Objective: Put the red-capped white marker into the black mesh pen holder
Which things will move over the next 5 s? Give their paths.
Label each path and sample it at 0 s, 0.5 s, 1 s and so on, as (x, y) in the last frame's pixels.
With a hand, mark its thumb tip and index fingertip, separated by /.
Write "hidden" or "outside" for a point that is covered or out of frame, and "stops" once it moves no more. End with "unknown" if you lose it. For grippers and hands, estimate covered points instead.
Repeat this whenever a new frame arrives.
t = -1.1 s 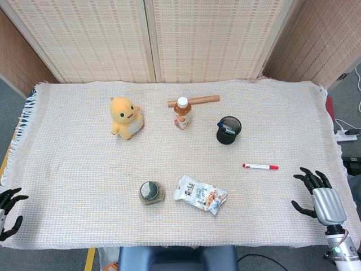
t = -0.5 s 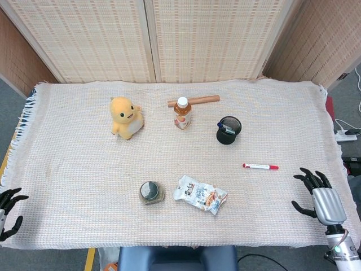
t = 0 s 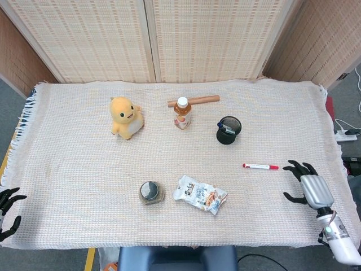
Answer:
red-capped white marker: (261, 167) (261, 167) (261, 167) (261, 167) (261, 167) (261, 167) (260, 167) (258, 165) (254, 155) (242, 137) (230, 122)
right robot hand: (284, 193)/(283, 168) (270, 173)/(267, 152) (253, 174)/(248, 155) (251, 175)/(247, 161) (253, 171)/(252, 161) (253, 169)/(252, 161) (253, 168)/(253, 163) (252, 167)/(252, 161) (249, 157)/(251, 151) (237, 138)/(240, 132) (229, 126)/(227, 117)

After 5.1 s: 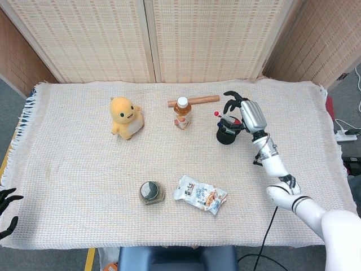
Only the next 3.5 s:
red-capped white marker: (228, 119) (228, 121) (222, 125) (225, 127) stops
left robot hand: (16, 217)/(23, 197) (16, 217)/(23, 198) (16, 217)/(23, 198) (18, 218)/(25, 198) (23, 218)/(30, 199) (23, 219)/(30, 199) (25, 219)/(33, 199) (26, 219)/(34, 200)
right robot hand: (227, 123)/(225, 113) (224, 124)/(227, 117) (221, 128)/(217, 117) (223, 125)/(219, 105) (239, 132)/(234, 114) (301, 182)/(299, 166) (323, 205)/(322, 191) (322, 208)/(321, 195)

